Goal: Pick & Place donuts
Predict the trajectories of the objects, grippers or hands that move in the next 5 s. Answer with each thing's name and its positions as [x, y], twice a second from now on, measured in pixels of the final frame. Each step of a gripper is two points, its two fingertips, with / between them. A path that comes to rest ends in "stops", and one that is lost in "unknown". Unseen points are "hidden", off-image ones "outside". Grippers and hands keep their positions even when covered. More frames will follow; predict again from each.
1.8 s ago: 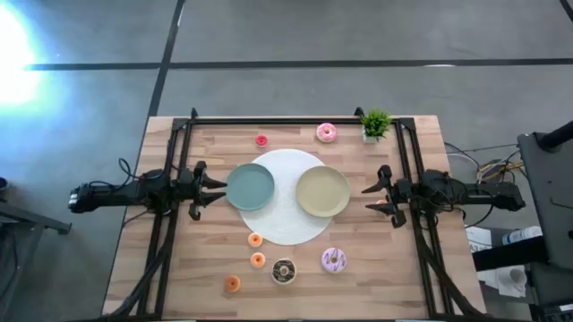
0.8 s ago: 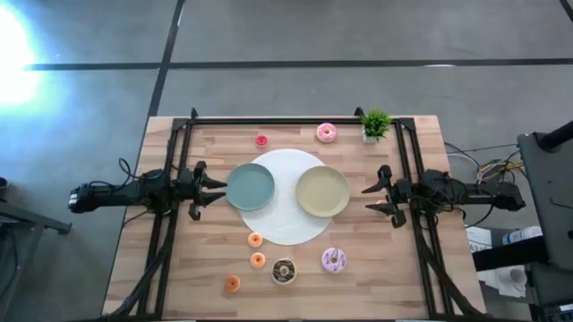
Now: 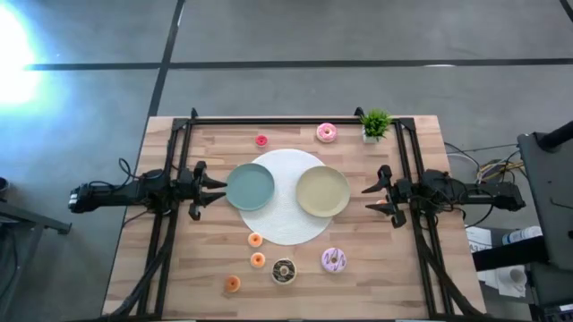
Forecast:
small white-frosted donut: [382, 207] [382, 207] [382, 207] hidden hidden hidden hidden hidden [332, 191] [321, 182] [305, 174]
robot's left gripper: [227, 187]/[227, 194] [227, 187]/[227, 194] [227, 187]/[227, 194] [227, 187]/[227, 194] [227, 187]/[227, 194] [227, 187]/[227, 194] [227, 187]/[227, 194] [227, 187]/[227, 194] [228, 187]/[227, 193] [213, 152]/[211, 151] [245, 164]/[244, 167]
robot's right gripper: [365, 206]/[362, 194] [365, 193]/[361, 193] [373, 178]/[366, 179] [373, 211]/[379, 207] [373, 215]/[383, 211] [373, 212]/[383, 206] [376, 212]/[379, 210] [338, 204]/[338, 204] [334, 186]/[334, 186] [317, 181]/[317, 181] [295, 168]/[295, 168]

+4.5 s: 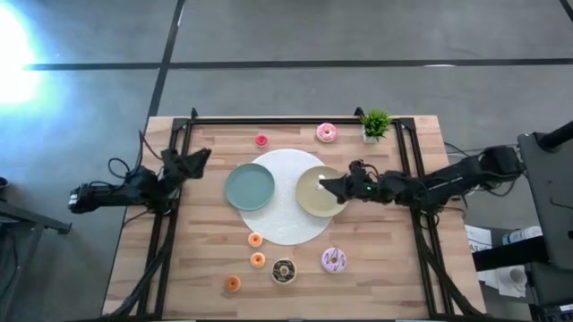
small white-frosted donut: [321, 182] [305, 174] [297, 169] [300, 167] [303, 165] [303, 165] [304, 165] [306, 170] [309, 176] [312, 182] [312, 192]
robot's left gripper: [213, 152]/[211, 151] [245, 164]/[244, 167] [286, 154]/[283, 154] [297, 156]/[294, 157] [301, 155]/[297, 156] [302, 161]/[298, 162] [308, 164]/[304, 166] [308, 167]/[304, 168] [310, 172]/[310, 172] [311, 184]/[311, 184] [305, 188]/[306, 190]
robot's right gripper: [317, 181]/[317, 181] [295, 168]/[295, 168] [302, 166]/[302, 166] [307, 164]/[307, 164] [307, 165]/[306, 165] [306, 165]/[306, 165] [306, 165]/[306, 165] [306, 165]/[306, 165] [310, 172]/[309, 172] [334, 170]/[338, 169] [332, 171]/[337, 170]

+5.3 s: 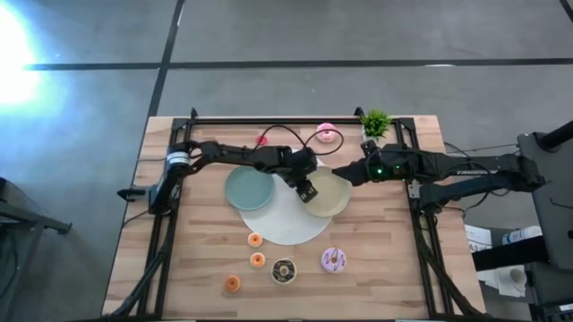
small red-frosted donut: [261, 140] [261, 140] [261, 140] [261, 141] [266, 142] [288, 154] [314, 179] [315, 191] [316, 200] [317, 203] [317, 205]
robot's left gripper: [305, 185]/[308, 189] [287, 156]/[290, 162] [257, 136]/[262, 139] [256, 134]/[261, 136] [257, 139]/[259, 140] [293, 163]/[293, 163] [312, 184]/[312, 184] [312, 196]/[312, 196] [309, 193]/[312, 200] [310, 198]/[312, 204] [313, 197]/[315, 203]
robot's right gripper: [333, 172]/[337, 170] [334, 175]/[339, 173] [334, 178]/[340, 175] [335, 178]/[340, 176] [335, 178]/[340, 176] [336, 177]/[342, 175] [339, 177]/[344, 175] [343, 177]/[348, 174] [346, 187]/[353, 184] [333, 196]/[334, 196] [317, 203]/[317, 203]

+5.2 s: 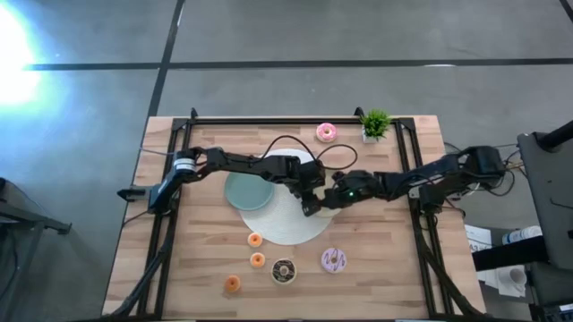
small blue-frosted donut: [255, 239] [255, 239] [255, 239] [255, 239] hidden hidden [285, 208] [289, 207] [296, 206] [303, 204] [306, 203]
robot's left gripper: [312, 195]/[315, 202] [310, 192]/[313, 199] [296, 185]/[298, 193] [248, 229]/[247, 237] [255, 239]/[253, 247] [254, 241]/[254, 242] [273, 217]/[273, 217] [296, 215]/[296, 215] [301, 209]/[301, 209] [301, 203]/[301, 203] [303, 203]/[303, 203]
robot's right gripper: [316, 205]/[316, 205] [317, 207]/[317, 207] [325, 204]/[325, 204] [337, 213]/[338, 212] [332, 216]/[334, 211] [327, 215]/[330, 210] [311, 215]/[310, 207] [310, 215]/[306, 202] [310, 214]/[306, 200] [312, 214]/[308, 200] [308, 210]/[306, 202]

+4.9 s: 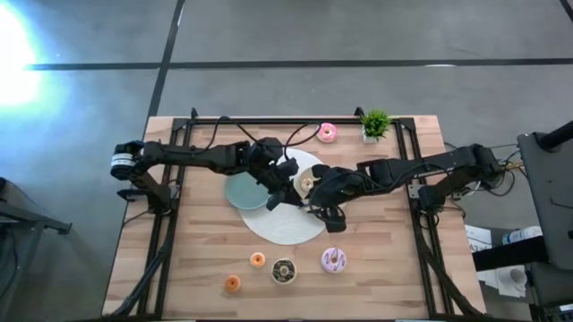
small blue-frosted donut: [305, 203] [307, 203] [321, 180] hidden hidden hidden [321, 171] stops
robot's left gripper: [303, 203]/[303, 203] [304, 197]/[304, 200] [291, 188]/[294, 196] [285, 192]/[289, 200] [283, 191]/[287, 199] [256, 215]/[256, 225] [252, 251]/[250, 261] [256, 258]/[252, 268] [259, 261]/[257, 268] [266, 264]/[265, 270] [263, 260]/[263, 266]
robot's right gripper: [308, 212]/[306, 202] [312, 203]/[312, 203] [324, 184]/[324, 184] [320, 183]/[321, 181] [321, 174]/[324, 169] [318, 180]/[317, 170] [319, 207]/[318, 196] stops

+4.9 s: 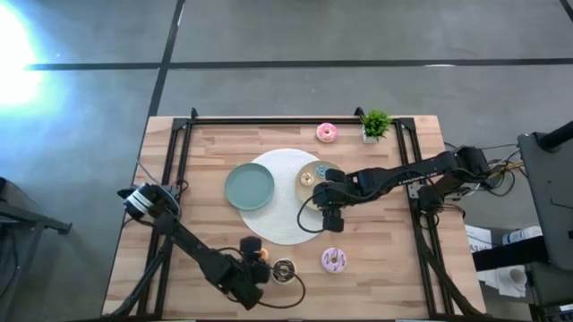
small orange donut: [261, 255] [261, 254] [261, 248] [281, 239] [292, 227] [295, 225] [295, 221] hidden hidden hidden hidden
robot's left gripper: [264, 261]/[263, 268] [262, 259]/[261, 265] [262, 253]/[262, 254] [278, 244]/[278, 244] [291, 231]/[291, 231] [295, 225]/[295, 225] [287, 192]/[291, 200] [282, 194]/[286, 203] [281, 195]/[286, 203] [267, 220]/[270, 230] [234, 281]/[234, 292]
robot's right gripper: [320, 209]/[321, 199] [320, 209]/[321, 199] [318, 222]/[318, 212] [307, 239]/[303, 228] [299, 232]/[295, 220] [298, 229]/[297, 224] [312, 200]/[312, 200] [336, 184]/[336, 184] [330, 175]/[333, 170] [328, 187]/[327, 179] [325, 209]/[324, 201]

